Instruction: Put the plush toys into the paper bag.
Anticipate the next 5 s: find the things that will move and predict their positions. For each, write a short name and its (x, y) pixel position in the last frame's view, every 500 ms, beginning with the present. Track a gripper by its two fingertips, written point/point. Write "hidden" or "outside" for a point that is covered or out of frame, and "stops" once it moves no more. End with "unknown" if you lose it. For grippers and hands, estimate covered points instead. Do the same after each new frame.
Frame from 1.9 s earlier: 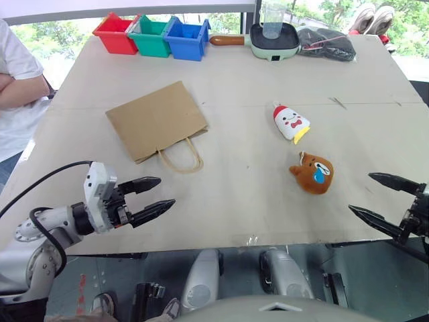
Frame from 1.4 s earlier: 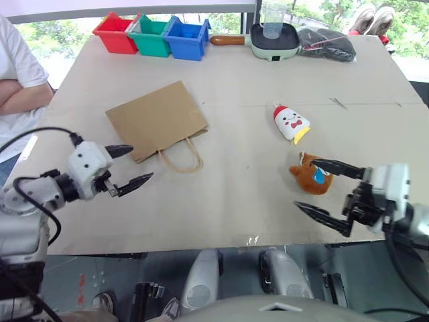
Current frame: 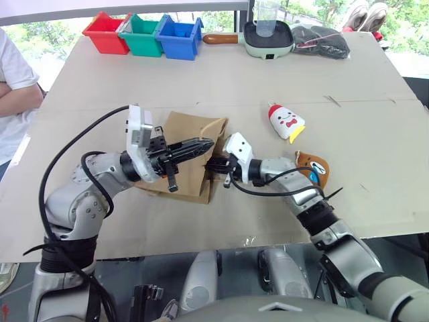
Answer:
brown paper bag: (183, 158) (182, 154) (188, 149) (183, 149) (179, 151) (174, 153) (170, 150) (177, 145) (192, 139) (206, 133) (221, 134)
brown bear plush toy: (310, 172) (310, 172) (309, 173) (309, 173) (308, 173) (306, 173) (307, 172) (308, 172) (308, 172) (308, 172) (314, 119)
left gripper: (213, 140)/(214, 143) (216, 133)/(217, 135) (214, 127)/(215, 130) (212, 140)/(213, 143) (212, 132)/(213, 136) (204, 97)/(206, 100) (193, 85)/(194, 88) (194, 93)/(195, 96) (204, 102)/(205, 106) (213, 112)/(214, 115) (224, 91)/(225, 94)
right gripper: (206, 162)/(204, 166) (188, 166)/(186, 170) (185, 164)/(184, 169) (185, 163)/(185, 169) (181, 166)/(180, 172) (179, 165)/(175, 176) (175, 157)/(172, 169) (210, 156)/(203, 170) (266, 158)/(252, 176) (322, 160)/(302, 182) (326, 120)/(319, 132)

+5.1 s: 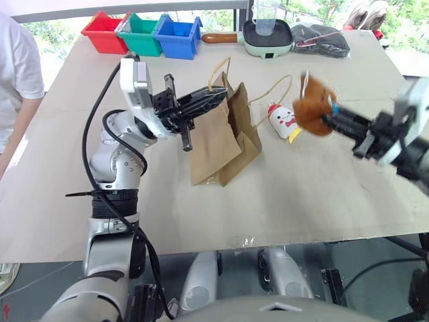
brown paper bag: (223, 134) (226, 140) (212, 147) (197, 154) (191, 155) (192, 153) (196, 152) (178, 150) (175, 151) (171, 152) (168, 154)
brown bear plush toy: (315, 106) (248, 106) (230, 125) (212, 145) (200, 151) (200, 149) (203, 146) hidden hidden (173, 156) (170, 156)
white plush toy with red cap: (286, 123) (286, 123) hidden hidden (285, 123) (283, 123) (262, 89) (206, 146) (206, 157) (201, 163) (197, 161)
left gripper: (226, 88)/(227, 91) (238, 80)/(239, 84) (218, 89)/(220, 92) (198, 98)/(200, 101) (185, 99)/(188, 102) (178, 97)/(181, 99) (186, 89)/(189, 92) (204, 92)/(206, 95) (189, 108)/(192, 110) (161, 112)/(165, 114) (147, 108)/(151, 110)
right gripper: (328, 107)/(322, 118) (256, 103)/(254, 113) (250, 107)/(247, 126) (245, 110)/(239, 139) (261, 103)/(252, 127) (282, 117)/(277, 123) (267, 82)/(262, 91) (194, 141)/(196, 150) (205, 131)/(207, 162) (262, 143)/(248, 157) (243, 161)/(234, 168)

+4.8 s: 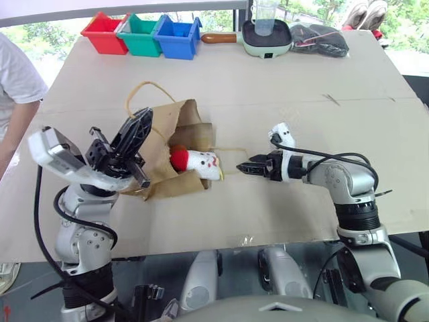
brown paper bag: (168, 151) (169, 159) (171, 162) (182, 142) (205, 130) (219, 130) (220, 129) (219, 128) (220, 125) (227, 120) (241, 124)
brown bear plush toy: (170, 156) hidden hidden hidden (226, 135) (227, 135) (225, 135) (221, 133) hidden hidden hidden
white plush toy with red cap: (197, 163) (197, 159) (198, 157) (195, 132) (204, 115) (213, 115) (213, 114) (211, 113) (212, 107) (220, 100) (243, 105)
left gripper: (149, 107)/(153, 110) (145, 108)/(149, 111) (144, 108)/(148, 110) (129, 92)/(133, 95) (143, 86)/(146, 89) (162, 96)/(169, 103) (173, 116)/(188, 127) (188, 142)/(211, 153) (196, 141)/(223, 151) (202, 136)/(219, 141) (204, 129)/(213, 133)
right gripper: (248, 159)/(236, 167) (235, 165)/(230, 168) (221, 154)/(219, 156) (216, 90)/(214, 92) (234, 66)/(233, 69) (262, 96)/(254, 109) (258, 121)/(249, 136) (233, 141)/(231, 148) (219, 148)/(217, 152) (219, 148)/(218, 153) (276, 145)/(266, 167)

